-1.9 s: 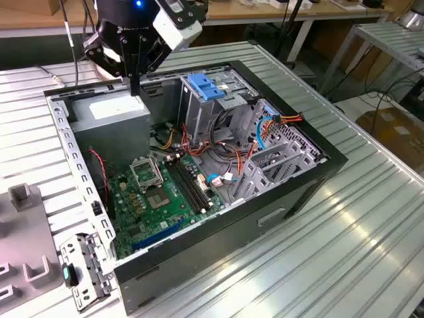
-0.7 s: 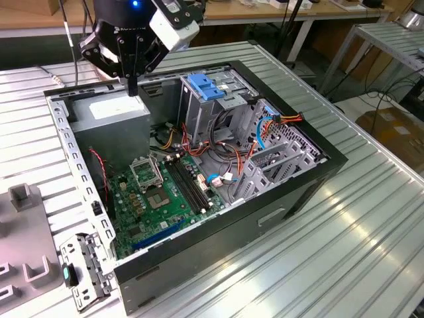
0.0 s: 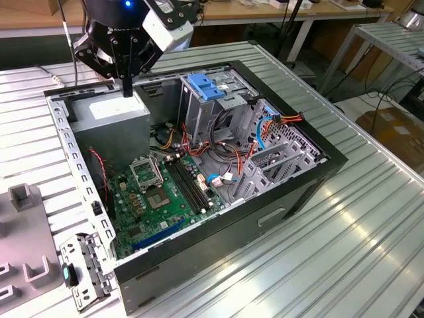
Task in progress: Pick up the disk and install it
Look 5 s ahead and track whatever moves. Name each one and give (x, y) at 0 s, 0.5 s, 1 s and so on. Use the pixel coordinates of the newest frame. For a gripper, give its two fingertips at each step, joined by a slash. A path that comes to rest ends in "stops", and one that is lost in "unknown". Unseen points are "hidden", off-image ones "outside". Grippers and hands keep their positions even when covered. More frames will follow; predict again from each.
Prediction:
gripper: (128, 96)/(128, 96) (124, 97)/(124, 97) (120, 98)/(119, 98) (115, 99)/(115, 99) (111, 100)/(111, 100) (106, 101)/(106, 101) (101, 102)/(101, 102) (93, 104)/(93, 104) (87, 105)/(87, 105) (77, 108)/(77, 108) (71, 109)/(71, 109)

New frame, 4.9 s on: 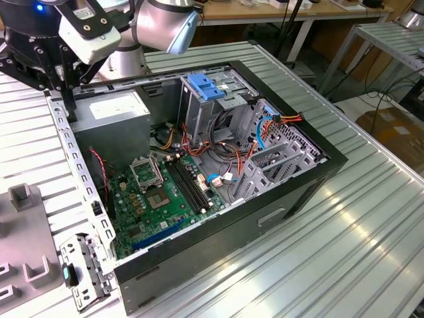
gripper: (72, 109)/(72, 109) (65, 111)/(65, 111) (54, 113)/(54, 113) (37, 116)/(37, 116) (28, 119)/(27, 119) (11, 120)/(10, 121) outside outside outside outside outside

